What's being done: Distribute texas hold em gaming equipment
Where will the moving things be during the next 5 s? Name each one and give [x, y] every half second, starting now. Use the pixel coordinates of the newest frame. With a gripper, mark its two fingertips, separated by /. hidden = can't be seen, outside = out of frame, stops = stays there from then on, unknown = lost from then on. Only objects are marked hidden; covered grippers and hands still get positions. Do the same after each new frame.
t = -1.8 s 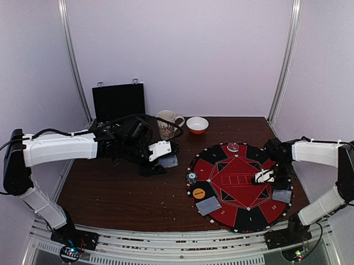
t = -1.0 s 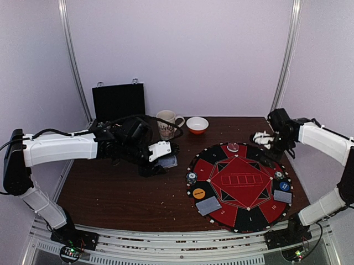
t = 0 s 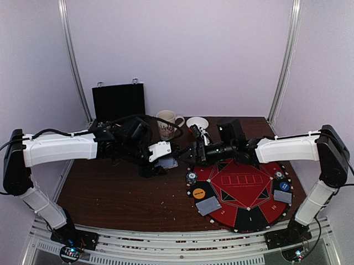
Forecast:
blue-backed playing card: [166, 161] [166, 161] [167, 161] [167, 161] [169, 160] [174, 157] [184, 150] [202, 174] [204, 198] [205, 207] [206, 207]
right gripper: [175, 154]/[176, 159] [169, 155]/[169, 160] [167, 155]/[167, 160] [171, 156]/[172, 160] [173, 157]/[173, 159] [178, 154]/[179, 156] [189, 146]/[190, 148] [208, 170]/[209, 172] [208, 194]/[209, 196] [208, 202]/[210, 204] [209, 202]/[210, 203]

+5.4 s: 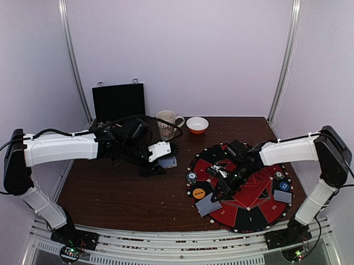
blue-backed playing card: [166, 161] [166, 161] [166, 161] [166, 161] [166, 162] [167, 162] [167, 162] [170, 161] [177, 159] [222, 142] [264, 167]
right gripper: [211, 199]/[212, 201] [212, 199]/[213, 202] [216, 195]/[222, 199] [187, 149]/[191, 153] [171, 154]/[173, 159] [167, 155]/[168, 160] [170, 157]/[170, 160] [174, 157]/[175, 159] [183, 155]/[183, 156] [227, 139]/[228, 141] [269, 164]/[270, 165]

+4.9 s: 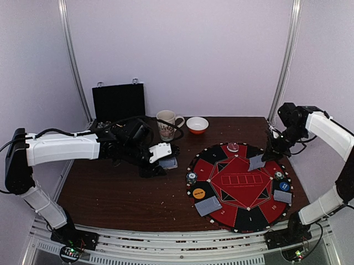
blue-backed playing card: [257, 162] [281, 181] [281, 185] [279, 188] [277, 187] [280, 188] [281, 193] stops
right gripper: [262, 159]/[263, 160] [284, 177]/[285, 178] [284, 181]/[286, 182] [282, 183]/[283, 184] [280, 184]/[282, 185] [284, 185]/[289, 185] [285, 180]/[291, 181] [219, 156]/[223, 160] [179, 149]/[182, 154] [170, 156]/[172, 161] [167, 158]/[168, 164]

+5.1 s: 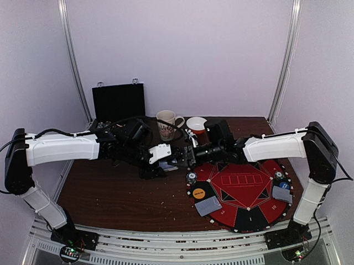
red face card: [166, 164] [169, 162] [173, 160] [205, 139] [214, 161] [220, 187] [219, 187] [217, 183] [217, 181] stops
right gripper: [167, 158]/[168, 164] [173, 160]/[174, 162] [178, 160]/[179, 162] [211, 139]/[212, 140] [217, 163]/[218, 165] [220, 190]/[220, 192] [219, 190]/[219, 193] [216, 188]/[216, 189] [215, 186]/[215, 188] stops

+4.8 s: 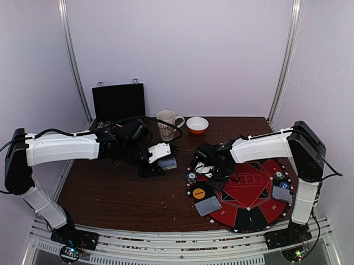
black spades number card: [165, 162] [165, 162] [165, 162] [165, 162] [165, 162] [165, 162] [165, 162] [167, 161] [169, 158] [197, 142] [236, 148]
right gripper: [215, 185]/[215, 188] [214, 185]/[217, 189] [210, 178]/[217, 184] [193, 147]/[198, 153] [178, 147]/[181, 153] [166, 157]/[168, 163] [164, 157]/[165, 162] [170, 157]/[171, 160] [176, 153]/[177, 155] [205, 138]/[206, 140] [238, 149]/[239, 151]

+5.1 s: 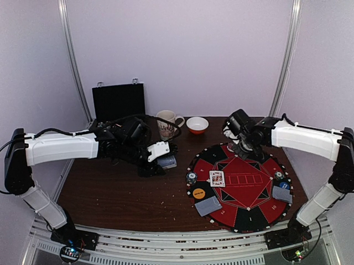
black spades number card: [240, 150] [237, 175] [235, 185] [234, 185] [233, 183] [231, 180] stops
right gripper: [242, 152]/[243, 153] [238, 178]/[238, 180] [236, 189]/[236, 192] [235, 189]/[236, 193] [232, 186]/[235, 191] [225, 178]/[232, 184] [193, 145]/[199, 153] [171, 155]/[172, 160] [170, 156]/[171, 160] stops

